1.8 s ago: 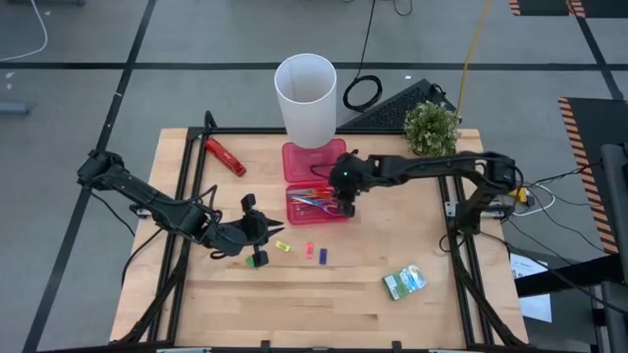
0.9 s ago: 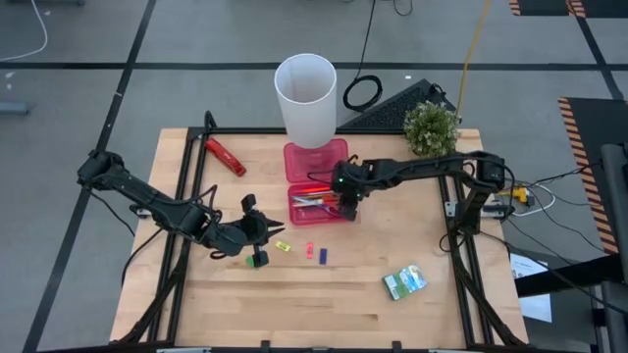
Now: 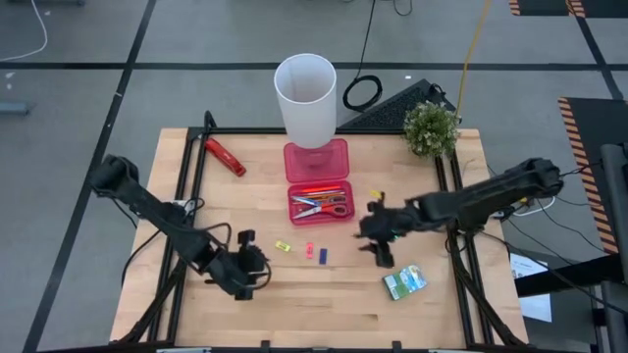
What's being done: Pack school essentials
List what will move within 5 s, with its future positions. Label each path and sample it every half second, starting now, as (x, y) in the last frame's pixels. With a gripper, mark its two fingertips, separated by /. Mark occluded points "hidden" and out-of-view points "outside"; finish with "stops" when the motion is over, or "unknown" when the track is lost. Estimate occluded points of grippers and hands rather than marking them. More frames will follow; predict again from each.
robot's left gripper: (269, 262)/(269, 274) (256, 254)/(251, 269) (254, 255)/(248, 268) (252, 258)/(250, 264) (256, 256)/(255, 261) (277, 238)/(276, 244) (302, 206)/(303, 212) (300, 207)/(301, 212) (297, 203)/(300, 214) (283, 229)/(283, 244) (282, 236)/(280, 252)
robot's right gripper: (358, 248)/(357, 237) (373, 257)/(371, 247) (373, 256)/(371, 246) (374, 256)/(371, 245) (373, 255)/(371, 244) (374, 251)/(371, 241) (373, 251)/(371, 240) stops

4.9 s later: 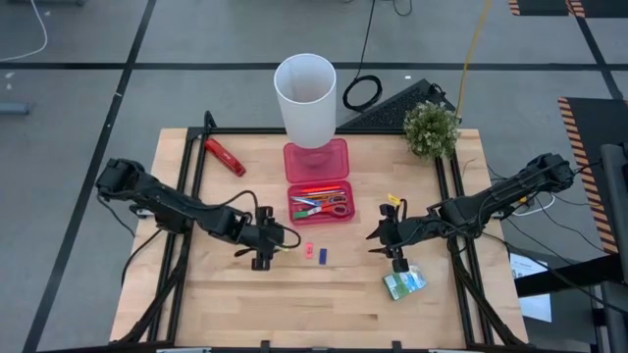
yellow eraser: (283, 246) (283, 246) (283, 246) (283, 247) (288, 241) (299, 219) (307, 202) (308, 211) stops
robot's left gripper: (280, 233)/(279, 250) (282, 237)/(280, 250) (283, 240)/(281, 252) (283, 244)/(281, 252) (288, 244)/(287, 250) (306, 211)/(307, 218) (308, 199)/(309, 205) (304, 205)/(306, 214) (306, 208)/(309, 221) (301, 230)/(305, 244) (300, 236)/(305, 250)

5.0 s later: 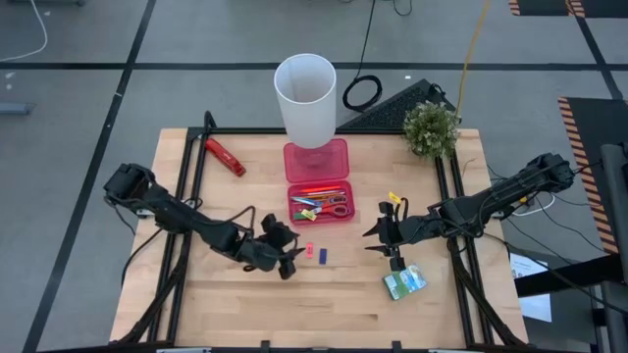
pink eraser: (309, 250) (309, 250) hidden hidden hidden hidden hidden hidden hidden (314, 211) (314, 211)
robot's left gripper: (300, 236)/(305, 250) (303, 246)/(311, 256) (303, 243)/(312, 253) (305, 245)/(315, 253) (310, 248)/(315, 255) (313, 252)/(313, 253) (308, 213)/(308, 214) (305, 214)/(305, 217) (306, 210)/(306, 213) (315, 234)/(315, 240) (313, 239)/(318, 253)

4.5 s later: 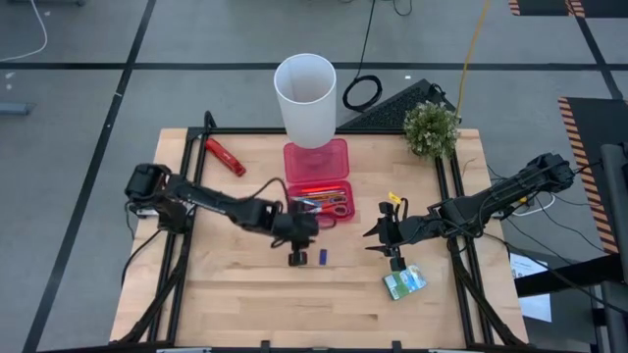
robot's left gripper: (315, 234)/(315, 240) (313, 239)/(318, 253) (311, 242)/(317, 256) (309, 240)/(318, 253) (313, 246)/(320, 259) (311, 249)/(316, 263) (313, 248)/(317, 261) (312, 249)/(318, 263) (314, 254)/(316, 261) (314, 254)/(316, 260) (314, 245)/(316, 251)
robot's right gripper: (365, 247)/(364, 236) (365, 247)/(364, 236) (346, 261)/(345, 250) (328, 268)/(328, 259) (319, 271)/(319, 261) (333, 270)/(332, 260) (343, 277)/(341, 266) (351, 278)/(348, 267) stops

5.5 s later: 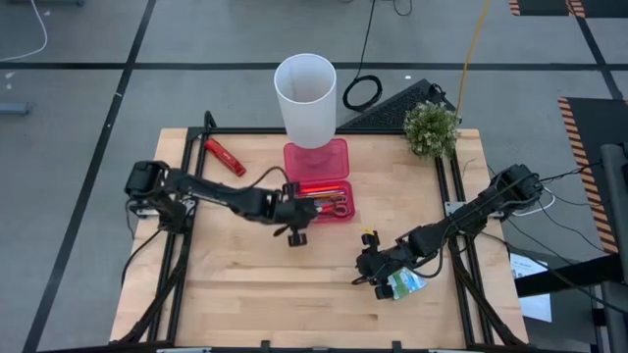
green and blue crayon box: (404, 282) (404, 282) (404, 282) (404, 282) (404, 282) (404, 282) (404, 282) (400, 280) (396, 278) (391, 276) (363, 246)
robot's left gripper: (310, 211)/(310, 217) (305, 209)/(305, 215) (299, 204)/(299, 210) (296, 202)/(298, 210) (300, 198)/(302, 212) (303, 201)/(305, 214) (303, 201)/(305, 214) (303, 201)/(305, 214) (303, 201)/(305, 214) (303, 201)/(305, 214) (286, 197)/(289, 211)
robot's right gripper: (359, 279)/(356, 268) (357, 277)/(356, 267) (364, 291)/(364, 281) (379, 291)/(378, 280) (405, 294)/(399, 272) (411, 293)/(403, 266) (413, 293)/(403, 268) (410, 289)/(400, 265) (408, 288)/(400, 267) (401, 288)/(394, 267) (366, 262)/(365, 241)

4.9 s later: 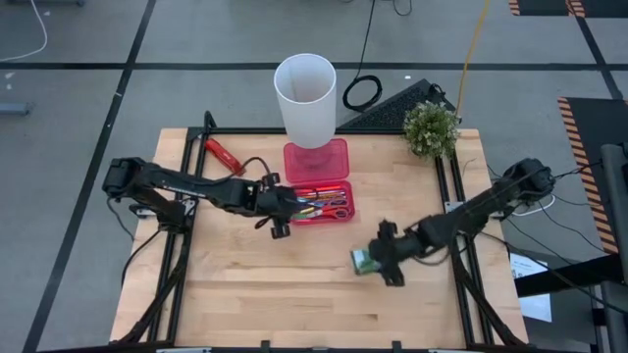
green and blue crayon box: (371, 259) (341, 211) (317, 195) stops
robot's left gripper: (292, 199)/(294, 212) (273, 195)/(277, 209) (266, 193)/(271, 207) (266, 199)/(271, 213) (266, 200)/(271, 213) (276, 209)/(279, 224) (290, 228)/(289, 235) (292, 221)/(291, 223) (270, 215)/(270, 217) (264, 211)/(264, 213) (262, 215)/(262, 217)
robot's right gripper: (377, 273)/(375, 252) (342, 225)/(344, 203) (322, 206)/(323, 186) (318, 205)/(318, 184) (317, 204)/(318, 180) (338, 223)/(341, 195) (373, 227)/(373, 217) (386, 221)/(386, 220) (385, 228)/(385, 228) stops

